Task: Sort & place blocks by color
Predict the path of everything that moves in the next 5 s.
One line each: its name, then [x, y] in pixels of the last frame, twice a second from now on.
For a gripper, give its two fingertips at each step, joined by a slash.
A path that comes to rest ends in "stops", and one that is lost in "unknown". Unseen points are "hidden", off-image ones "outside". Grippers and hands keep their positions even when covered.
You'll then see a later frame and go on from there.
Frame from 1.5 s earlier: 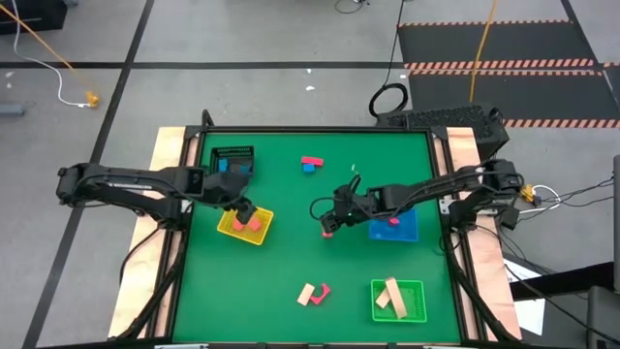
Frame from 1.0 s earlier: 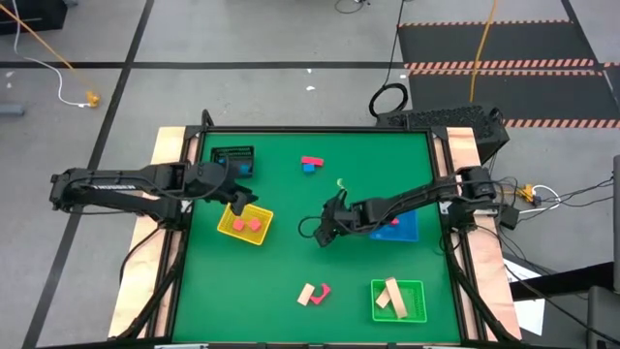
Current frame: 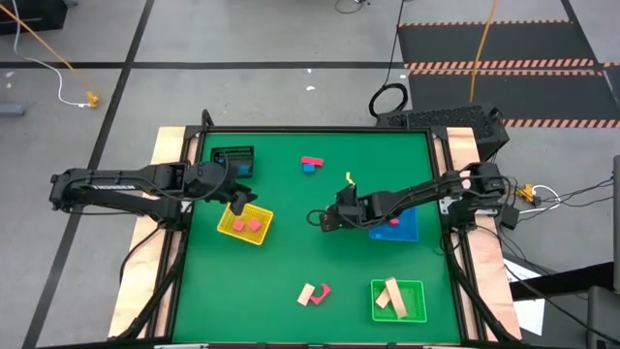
salmon pink arch block: hidden hidden [328, 210] hidden hidden hidden hidden [295, 187] [293, 182] stops
red half-round block: [393, 221] hidden hidden hidden [376, 222] stops
robot's left gripper: [252, 191]/[258, 197] [251, 189]/[258, 195] [251, 189]/[257, 195] [251, 188]/[257, 195] [251, 188]/[257, 194] [251, 188]/[258, 194] [251, 187]/[258, 193] [261, 182]/[265, 189] [276, 178]/[278, 191] [282, 167]/[286, 183] [293, 171]/[295, 188]
robot's right gripper: [329, 221]/[340, 218] [321, 220]/[333, 218] [332, 218]/[344, 215] [330, 213]/[342, 210] [325, 206]/[336, 203] [324, 210]/[335, 205] [321, 212]/[325, 210] [308, 204]/[309, 203] [289, 175]/[290, 174] stops

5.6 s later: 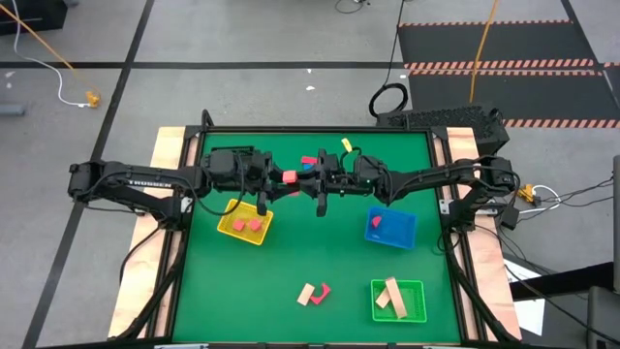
salmon pink arch block: [291, 182] [291, 181] [292, 180] [293, 177] [293, 174] [294, 171] [294, 170] [293, 173] [293, 176] [293, 182] [278, 209]
robot's left gripper: [301, 182]/[301, 190] [301, 183]/[301, 192] [301, 182]/[301, 191] [302, 182]/[301, 192] [302, 186]/[300, 196] [301, 183]/[300, 194] [302, 180]/[300, 192] [302, 181]/[300, 194] [302, 184]/[300, 191] [301, 188]/[300, 195] [285, 216]/[286, 221]
robot's right gripper: [288, 181]/[288, 179] [289, 171]/[289, 170] [289, 168]/[290, 165] [292, 165]/[292, 163] [293, 162]/[293, 160] [292, 164]/[292, 162] [291, 174]/[291, 172] [290, 176]/[291, 175] [290, 176]/[291, 174] [299, 189]/[300, 182] [330, 202]/[332, 193]

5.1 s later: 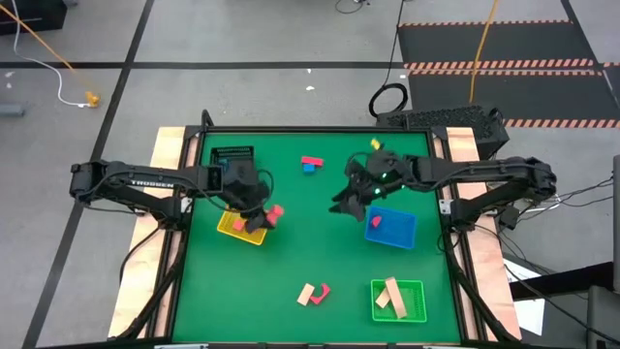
salmon pink arch block: [274, 215] [252, 221] [247, 225] hidden [246, 226] [246, 226] [246, 226] [246, 226] [246, 226] hidden [246, 226]
red arch block: [321, 295] [321, 295] [321, 295] [321, 295] [321, 295] [320, 291] [318, 286] [318, 280] [333, 235] [382, 213] [382, 226]
robot's left gripper: [274, 222]/[276, 227] [240, 222]/[245, 228] [239, 220]/[246, 228] [268, 235]/[272, 242] [281, 256]/[282, 263] [277, 264]/[278, 271] [277, 262]/[279, 269] [278, 261]/[279, 269] [280, 256]/[281, 264] [287, 234]/[290, 241] [291, 202]/[296, 207]
robot's right gripper: [330, 211]/[332, 202] [327, 244]/[330, 235] [330, 253]/[332, 242] [339, 281]/[336, 267] [326, 302]/[319, 287] [324, 297]/[318, 283] [323, 293]/[318, 280] [320, 288]/[319, 280] [335, 241]/[337, 233] [387, 219]/[393, 214] [387, 234]/[393, 231]

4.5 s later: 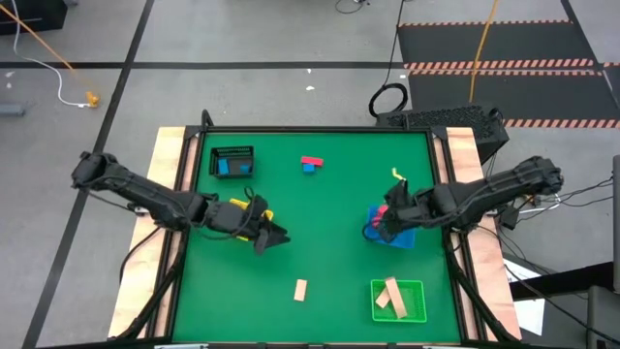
red arch block: [382, 213] [382, 226] [382, 232] stops
blue block: [308, 168] [308, 168] [308, 168] [308, 168] [308, 168] [308, 168] [308, 168] [309, 169] [311, 169] [310, 156] [262, 137]
robot's left gripper: [287, 234]/[290, 241] [291, 202]/[296, 207] [291, 185]/[297, 192] [290, 164]/[296, 175] [292, 167]/[299, 176] [297, 167]/[301, 178] [307, 164]/[309, 176] [307, 168]/[309, 179] [308, 171]/[310, 178] [309, 157]/[312, 164] [259, 140]/[264, 145]
robot's right gripper: [387, 219]/[393, 214] [387, 234]/[393, 231] [379, 237]/[388, 232] [375, 227]/[385, 225] [360, 179]/[368, 178] [349, 152]/[359, 147] [355, 142]/[365, 137] [357, 140]/[367, 135] [358, 138]/[369, 133] [360, 141]/[370, 137] [356, 138]/[366, 136]

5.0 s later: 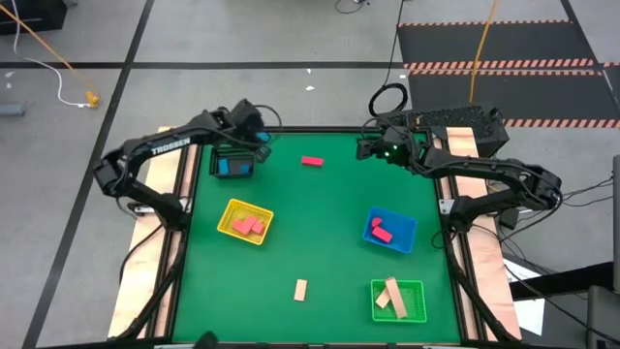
blue block: [262, 137] hidden hidden hidden [242, 160] stops
robot's left gripper: [259, 140]/[264, 145] [232, 160]/[239, 163] [233, 164]/[242, 167] [236, 163]/[247, 166] [250, 135]/[262, 138] [260, 126]/[271, 131] [262, 129]/[273, 134] stops
robot's right gripper: [356, 138]/[366, 136] [334, 143]/[343, 141] [328, 150]/[337, 146] [332, 143]/[341, 137] [328, 135]/[337, 127] [317, 147]/[325, 139] [313, 162]/[318, 151] [313, 164]/[318, 153] [311, 165]/[317, 156] stops

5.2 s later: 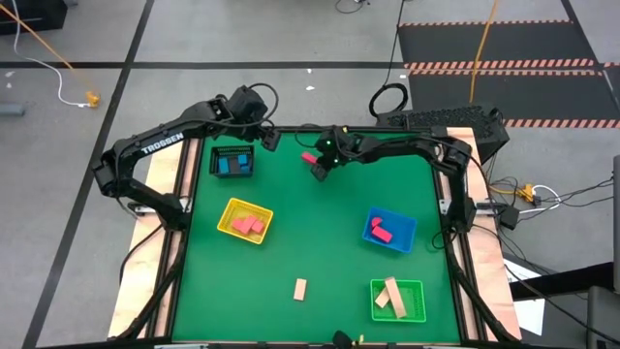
red rectangular block: [311, 159] [336, 184] [359, 208] [377, 227] hidden hidden hidden hidden [400, 239] stops
robot's left gripper: [265, 132]/[276, 137] [265, 133]/[276, 139] [271, 141]/[281, 149] [278, 160]/[287, 170] [284, 188]/[290, 200] [298, 224]/[306, 231] [293, 251]/[302, 256] [289, 267]/[299, 271] [287, 265]/[296, 270] [281, 238]/[287, 245] [280, 232]/[286, 240]
robot's right gripper: [313, 164]/[316, 161] [335, 175]/[337, 171] [368, 222]/[371, 219] [390, 241]/[395, 239] [393, 239]/[401, 236] [384, 245]/[391, 239] [373, 244]/[375, 237] [351, 241]/[350, 231] [331, 255]/[330, 243] [311, 270]/[306, 257] [303, 287]/[294, 275]

